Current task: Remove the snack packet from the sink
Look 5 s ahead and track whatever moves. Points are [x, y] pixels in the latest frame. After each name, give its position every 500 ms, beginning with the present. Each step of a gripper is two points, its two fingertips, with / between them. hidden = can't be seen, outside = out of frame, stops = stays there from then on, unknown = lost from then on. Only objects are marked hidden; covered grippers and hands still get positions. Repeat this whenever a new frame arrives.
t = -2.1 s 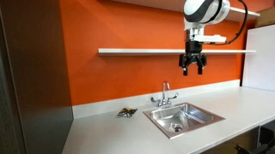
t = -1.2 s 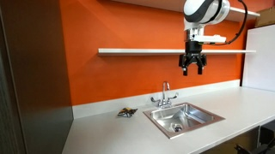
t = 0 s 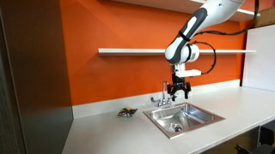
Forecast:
gripper: [186, 99]/[174, 101] [182, 107]/[171, 109] [182, 114]/[171, 116] [184, 120]/[173, 121] [185, 124]/[174, 125] [186, 128]/[174, 129] [186, 128]/[174, 129] [185, 128]/[173, 129] [185, 130]/[173, 131] [185, 131]/[173, 132] [186, 133]/[174, 134]

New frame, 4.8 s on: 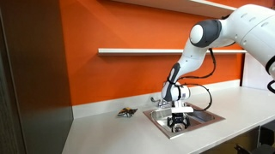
purple snack packet: [178, 129] [178, 129] [178, 129] [178, 129] [178, 129] [178, 129] [178, 128] [178, 126] [178, 122] [175, 114] [170, 111]
gripper: [186, 132]/[174, 133] [187, 133]/[174, 134] [187, 132]/[175, 133] [187, 132]/[174, 133] [185, 133]/[176, 134] [182, 134]/[178, 134] [181, 134]/[178, 134] [180, 129]/[176, 129] [181, 123]/[177, 123] [177, 114]/[174, 115] [172, 111]/[169, 112]

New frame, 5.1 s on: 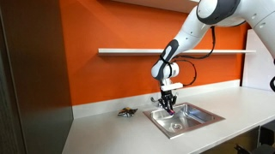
purple snack packet: [169, 111] [164, 110] [156, 112] [152, 117] [149, 122] [147, 125] [147, 127] stops
gripper: [172, 111]/[169, 112] [166, 110]/[163, 112] [159, 112]/[156, 113] [152, 116]/[150, 118] [150, 122]/[148, 124] [150, 125]/[148, 127] [150, 125]/[148, 128] [151, 121]/[145, 127] [154, 115]/[147, 121] [164, 114]/[156, 119] [176, 117]/[166, 121]

